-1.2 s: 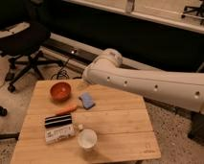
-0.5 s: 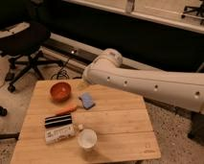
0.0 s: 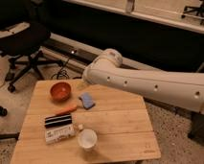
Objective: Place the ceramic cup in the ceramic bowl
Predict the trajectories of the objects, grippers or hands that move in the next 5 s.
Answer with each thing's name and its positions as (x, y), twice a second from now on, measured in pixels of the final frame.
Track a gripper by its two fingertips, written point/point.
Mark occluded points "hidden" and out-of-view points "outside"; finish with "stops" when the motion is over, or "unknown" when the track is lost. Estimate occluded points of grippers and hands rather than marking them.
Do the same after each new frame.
white ceramic cup: (87, 140) (87, 140) (87, 140) (87, 140) (87, 140) (87, 140) (87, 140) (87, 140) (87, 140) (87, 140) (83, 130)
robot's right gripper: (78, 87)/(90, 68) (78, 87)/(90, 68) (78, 87)/(90, 68) (78, 88)/(91, 68) (79, 97)/(92, 76) (78, 117)/(92, 94) (81, 133)/(95, 110) (83, 140)/(97, 117) (82, 141)/(95, 118) (84, 137)/(96, 119) (82, 124)/(86, 117)

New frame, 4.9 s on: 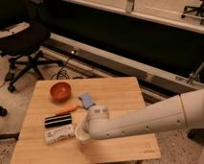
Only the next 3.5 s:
white ceramic cup: (84, 134) (79, 116) (75, 90) (67, 80) (56, 78) (54, 84) (56, 87) (58, 90)
robot's right gripper: (82, 127)/(87, 118) (84, 106)/(84, 105) (78, 84)/(79, 83) (70, 73)/(70, 72) (58, 73)/(62, 70) (52, 83)/(63, 72) (52, 87)/(63, 76) (53, 87)/(64, 77)

